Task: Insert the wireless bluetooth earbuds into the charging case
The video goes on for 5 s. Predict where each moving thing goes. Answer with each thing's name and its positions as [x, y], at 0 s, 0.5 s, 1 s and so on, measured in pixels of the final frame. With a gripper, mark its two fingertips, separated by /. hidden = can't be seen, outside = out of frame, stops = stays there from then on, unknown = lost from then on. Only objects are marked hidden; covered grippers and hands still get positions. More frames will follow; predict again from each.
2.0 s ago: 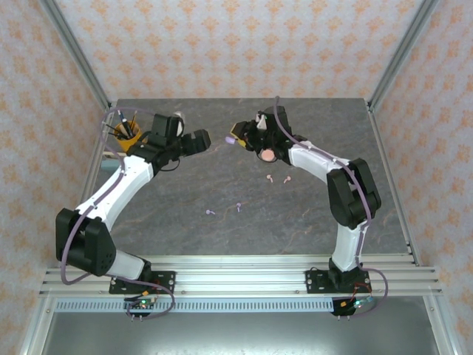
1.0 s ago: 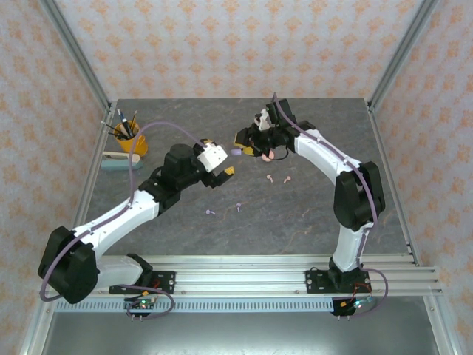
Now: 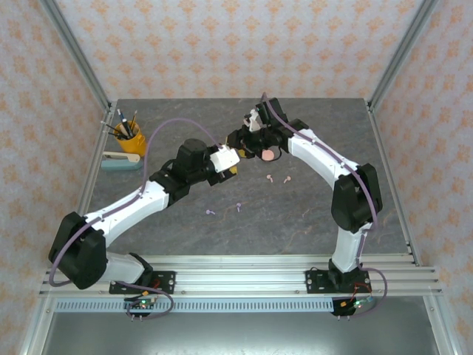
robot's left gripper: [227, 152]/[235, 167] [230, 152]/[234, 162] [232, 152]/[235, 158] [230, 149]/[236, 158] [233, 149]/[236, 154] [233, 147]/[236, 152] [229, 141]/[236, 149] [230, 141]/[235, 147] [231, 141]/[235, 145] [229, 141]/[233, 145] [228, 146]/[232, 150]
robot's right gripper: [225, 148]/[231, 152] [227, 148]/[233, 152] [228, 146]/[234, 150] [228, 144]/[234, 148] [229, 142]/[235, 146] [229, 139]/[236, 144] [226, 136]/[232, 141] [226, 135]/[232, 139] [225, 133]/[233, 139] [224, 132]/[235, 141] [235, 109]/[245, 121]

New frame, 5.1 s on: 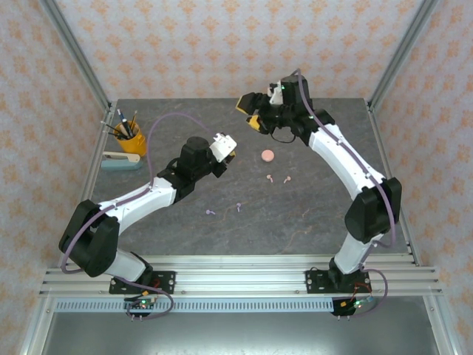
purple charging case: hidden [224, 141] [226, 140] [230, 139] [233, 138] [236, 136] [236, 136] [236, 137] [236, 138] [241, 130] [246, 126]
robot's left gripper: [228, 146]/[232, 150] [225, 145]/[230, 148] [230, 147]/[234, 150] [236, 143]/[239, 147] [241, 145]/[243, 149] [243, 145]/[245, 148] [244, 145]/[246, 148] [244, 147]/[246, 150] [241, 144]/[247, 153] [227, 142]/[237, 157] [182, 123]/[209, 137]
robot's right gripper: [237, 107]/[246, 120] [247, 133]/[256, 144] [250, 138]/[256, 139] [251, 148]/[258, 145] [248, 138]/[255, 135] [245, 141]/[250, 137] [243, 138]/[247, 135] [242, 137]/[244, 136] [243, 137]/[243, 137] [249, 129]/[249, 129] [255, 125]/[255, 125]

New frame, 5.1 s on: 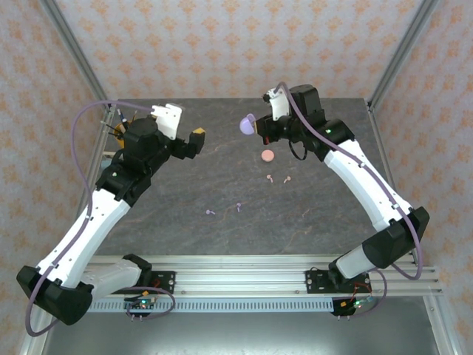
purple charging case: [248, 125] [248, 129] [246, 132] [244, 134] [242, 134] [242, 132] [241, 131] [241, 130] [237, 133] [225, 140] [214, 148]
robot's left gripper: [169, 118]/[200, 130] [210, 108]/[230, 129] [232, 126]/[243, 143] [238, 133]/[245, 146] [239, 136]/[245, 146] [241, 138]/[245, 145] [244, 139]/[246, 143] [244, 140]/[245, 142] [239, 137]/[241, 140] [221, 140]/[224, 144] [217, 151]/[221, 154]
robot's right gripper: [257, 125]/[257, 125] [257, 127]/[257, 127] [254, 130]/[254, 130] [250, 133]/[250, 133] [248, 133]/[249, 133] [248, 132]/[248, 132] [249, 131]/[249, 131] [249, 131]/[250, 131] [255, 128]/[267, 120] [268, 140]/[282, 138] [254, 179]/[267, 181]

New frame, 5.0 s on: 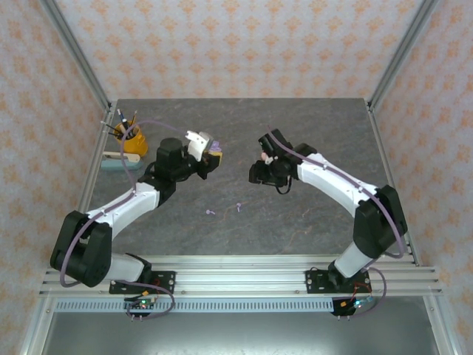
robot's right gripper: [254, 179]/[267, 181] [251, 189]/[264, 192] [243, 189]/[255, 192] [237, 198]/[248, 199] [237, 204]/[245, 204] [235, 206]/[244, 207] [238, 207]/[244, 207] [239, 206]/[245, 207] [244, 206]/[248, 206] [256, 203]/[259, 203] [261, 179]/[265, 179]

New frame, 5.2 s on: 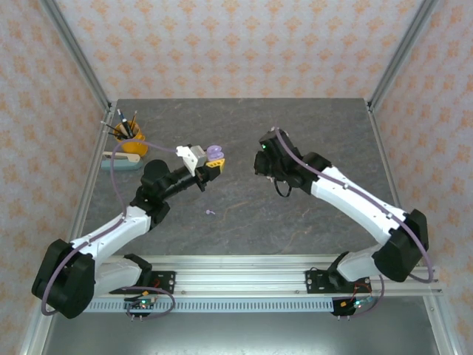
purple charging case: [215, 154] [225, 145] [234, 140] [234, 140] [234, 139] [234, 138] [235, 139] [235, 138] [234, 136] [210, 120] [194, 110]
purple earbud: hidden hidden hidden hidden hidden hidden hidden hidden [238, 138] [215, 120] [199, 110]
robot's left gripper: [220, 155]/[224, 159] [231, 147]/[234, 152] [241, 141]/[243, 147] [242, 141]/[244, 146] [242, 140]/[245, 145] [243, 140]/[245, 146] [242, 141]/[245, 146] [242, 141]/[245, 146] [238, 137]/[241, 142] [214, 120]/[219, 124] [198, 111]/[203, 114]
robot's right gripper: [260, 161]/[263, 162] [257, 133]/[261, 133] [245, 132]/[249, 131] [241, 132]/[245, 131] [240, 136]/[244, 135] [240, 135]/[243, 134] [238, 139]/[240, 138] [235, 139]/[245, 136] [257, 123]/[272, 123] [238, 192]/[250, 190] [211, 208]/[220, 202]

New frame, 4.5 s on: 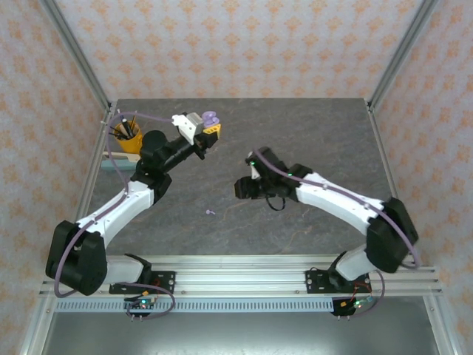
purple charging case: [210, 120] [194, 110] [192, 109] stops
purple earbud: [215, 120] [199, 110] [197, 109] stops
robot's left gripper: [215, 121]/[219, 125] [198, 111]/[203, 114] [197, 109]/[202, 112] stops
robot's right gripper: [238, 191]/[250, 190] [211, 208]/[220, 202] [210, 218]/[218, 211] [209, 214]/[215, 208] [209, 214]/[214, 208] [210, 212]/[215, 207] [204, 208]/[211, 203] [208, 208]/[215, 204] [210, 210]/[218, 206] stops

